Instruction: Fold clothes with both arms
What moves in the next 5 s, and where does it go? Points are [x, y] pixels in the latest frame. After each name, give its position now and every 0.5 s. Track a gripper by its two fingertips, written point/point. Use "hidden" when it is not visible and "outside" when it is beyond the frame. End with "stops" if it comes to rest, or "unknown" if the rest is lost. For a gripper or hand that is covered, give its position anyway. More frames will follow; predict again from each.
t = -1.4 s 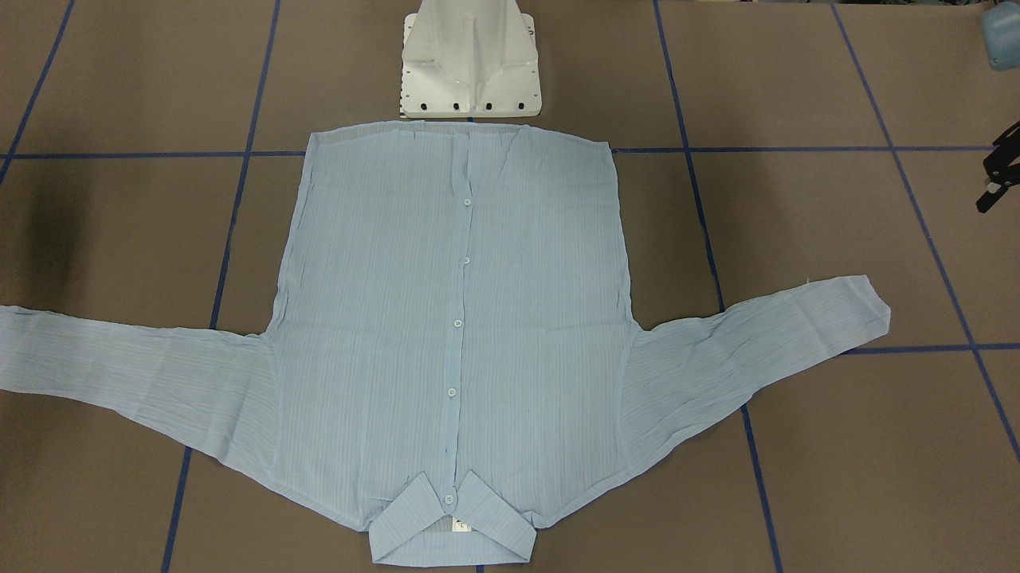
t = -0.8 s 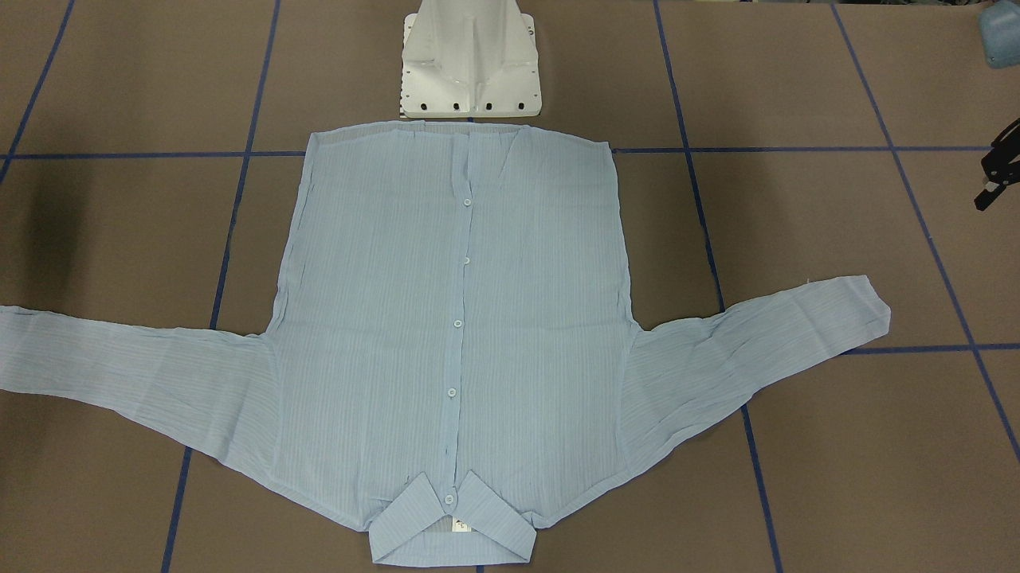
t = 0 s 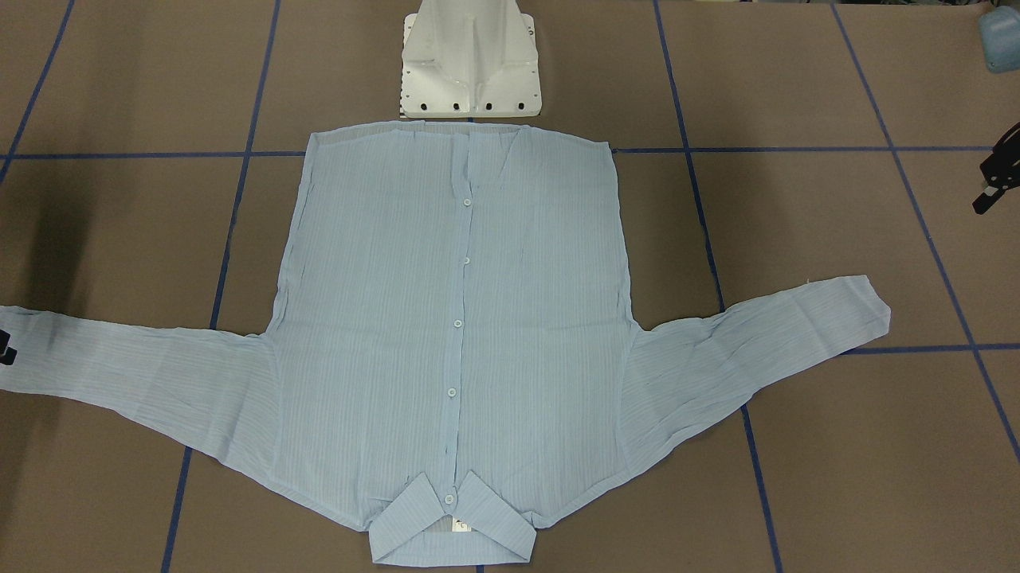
light blue button-up shirt: [446, 345] [446, 345] [446, 345] [446, 345] [446, 345] [446, 345] [447, 345] [449, 345] [459, 345] [471, 345] [476, 345]
robot's right gripper: [12, 360]/outside outside outside outside outside outside outside [19, 363]/[19, 363] [206, 354]/[205, 354] [406, 391]/[406, 391] [520, 381]/[520, 381]

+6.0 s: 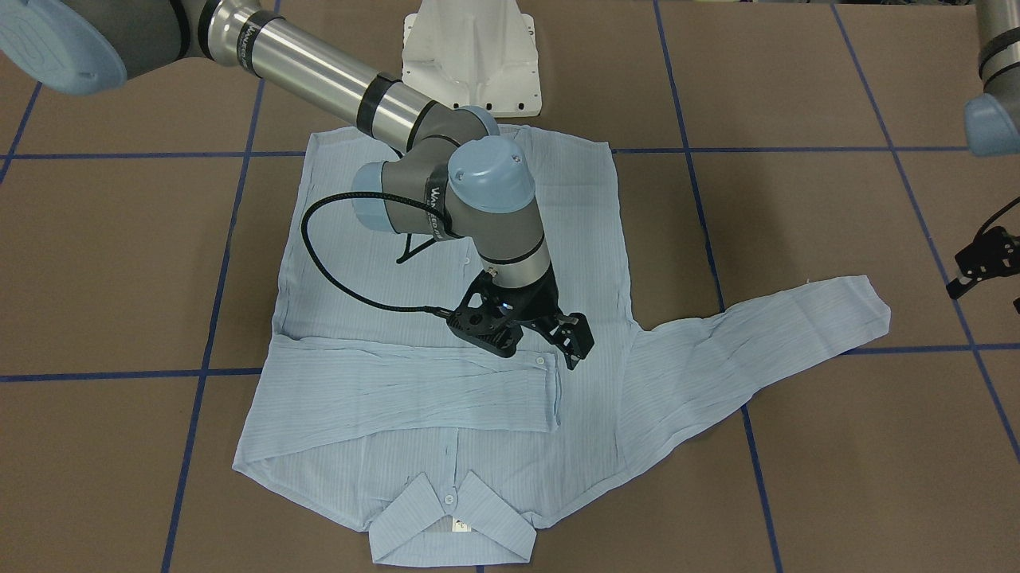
robot's left gripper: outside/[957, 289] [917, 335]/[869, 320] [918, 325]/[866, 307] [917, 326]/[871, 312] [909, 326]/[874, 317] [908, 325]/[874, 317] [900, 322]/[870, 313] [898, 320]/[871, 313] [884, 314]/[871, 311] [853, 304]/[852, 304] [757, 318]/[757, 318]
robot's right gripper: [573, 367]/[525, 347] [572, 365]/[519, 343] [565, 365]/[512, 344] [551, 369]/[499, 349] [544, 367]/[492, 348] [544, 367]/[492, 347] [513, 365]/[461, 348] [501, 364]/[449, 349] [501, 364]/[449, 348] [491, 365]/[440, 349] [388, 363]/[338, 349]

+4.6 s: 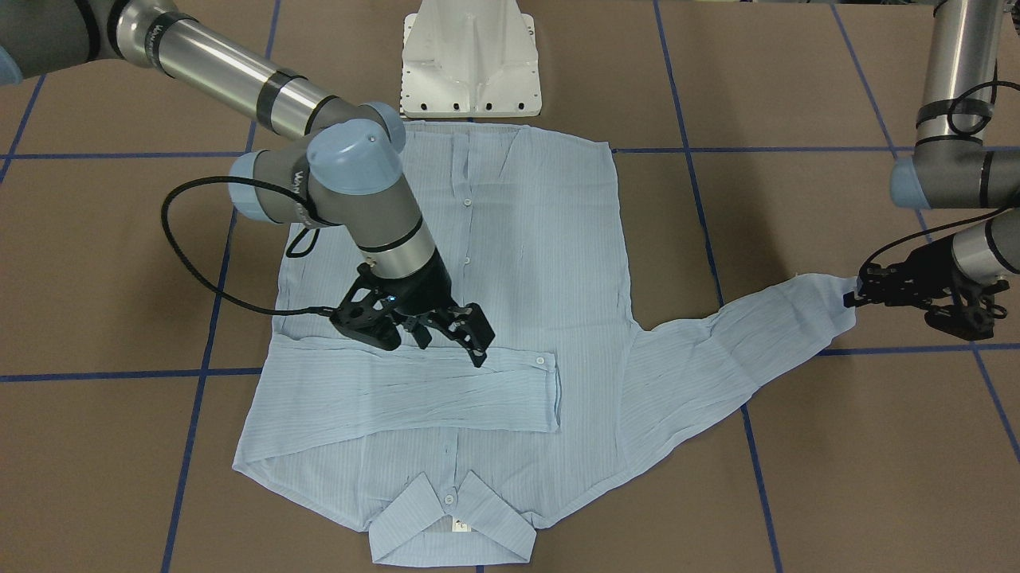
light blue button-up shirt: [475, 345] [467, 345] [458, 345] stops
robot's left gripper: [840, 304]/[840, 304] [719, 316]/[719, 316] [484, 293]/[483, 293] [376, 299]/[374, 299] [371, 271]/[335, 264] [471, 229]/[424, 214] [539, 248]/[495, 232] [550, 253]/[507, 239] stops
robot's right gripper: [478, 365]/[428, 349] [361, 364]/[311, 350] [214, 368]/[161, 360] [176, 369]/[121, 362] [169, 358]/[114, 350] [251, 289]/[202, 281] [341, 182]/[300, 172] [347, 145]/[310, 131] [340, 151]/[307, 136] [336, 151]/[309, 137] [320, 147]/[319, 147]

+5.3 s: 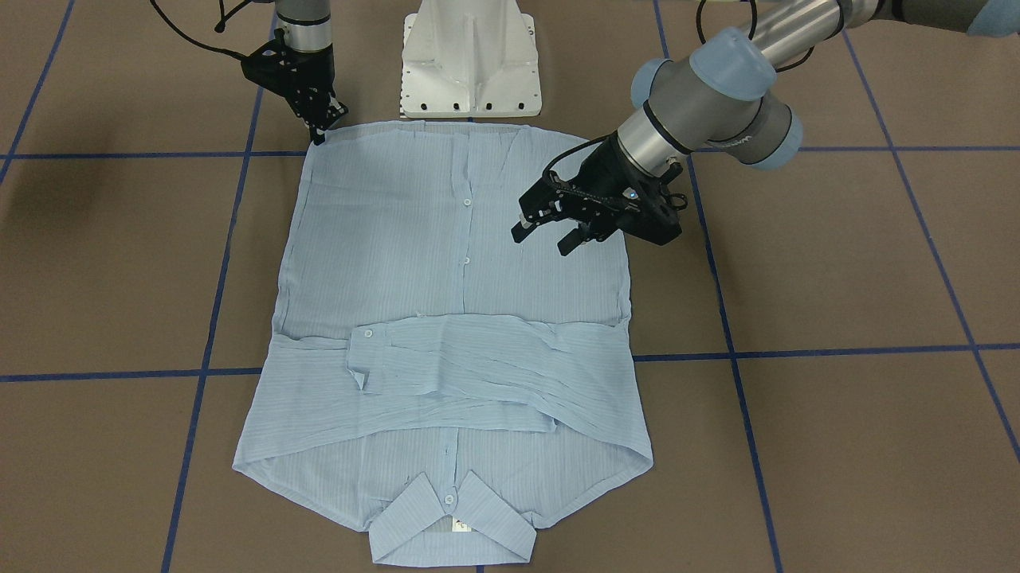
robot's left gripper: [559, 249]/[517, 237] [565, 197]/[523, 191] [600, 161]/[560, 160] [610, 148]/[574, 151] [618, 146]/[582, 150] [616, 146]/[586, 150] [602, 149]/[598, 149] [586, 127]/[586, 127] [576, 100]/[576, 100] [581, 106]/[581, 106] [597, 154]/[597, 154]
robot's right gripper: [320, 146]/[319, 146] [318, 146]/[318, 146] [318, 146]/[318, 146] [318, 146]/[318, 146] [320, 145]/[319, 145] [322, 145]/[322, 145] [322, 145]/[321, 145] [314, 145]/[314, 145] [304, 139]/[304, 139] [294, 144]/[294, 144] [278, 168]/[277, 168]

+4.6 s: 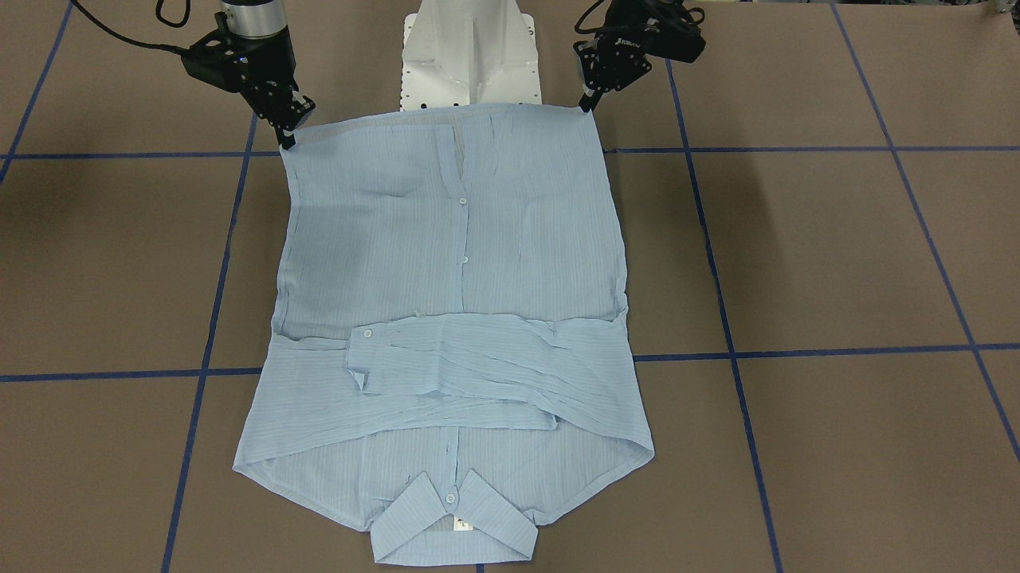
light blue button-up shirt: [449, 337] [449, 351] [449, 365] [449, 382] [449, 397] [449, 399] [450, 402] stops
robot's left gripper: [584, 111]/[584, 111] [599, 168]/[599, 168] [612, 205]/[612, 205] [625, 275]/[625, 275] [634, 339]/[634, 339] [645, 385]/[645, 385] [646, 426]/[646, 426] [652, 435]/[652, 435] [664, 443]/[664, 443] [674, 444]/[659, 445] [684, 438]/[647, 440]
robot's right gripper: [291, 148]/[291, 148] [275, 175]/[275, 175] [268, 212]/[268, 211] [246, 273]/[245, 273] [231, 346]/[230, 346] [243, 397]/[243, 397] [247, 421]/[247, 421] [247, 433]/[247, 433] [244, 439]/[243, 439] [250, 446]/[235, 439] [273, 446]/[220, 422]

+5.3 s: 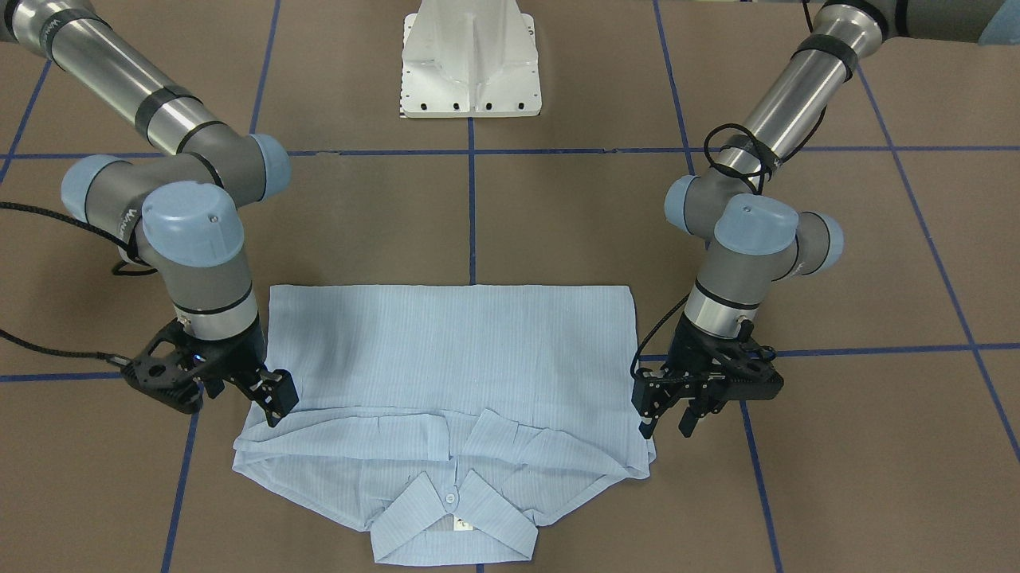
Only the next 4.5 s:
light blue button-up shirt: [451, 409] [451, 409] [451, 409] [451, 409] [451, 409] [451, 409] [431, 362] [410, 314] [389, 267] [377, 226]
robot's left gripper: [682, 433]/[645, 434] [689, 434]/[652, 433] [699, 435]/[661, 432] [701, 431]/[663, 428] [703, 431]/[665, 428] [705, 431]/[667, 427] [704, 430]/[667, 427] [696, 430]/[659, 426] [665, 410]/[628, 402] [632, 306]/[601, 298]
robot's right gripper: [275, 408]/[223, 380] [282, 351]/[247, 318] [310, 323]/[282, 291] [309, 300]/[282, 271] [299, 299]/[276, 272] [292, 300]/[276, 282] [273, 299]/[273, 299] [279, 238]/[279, 237] [324, 117]/[324, 117] [343, 42]/[329, 36]

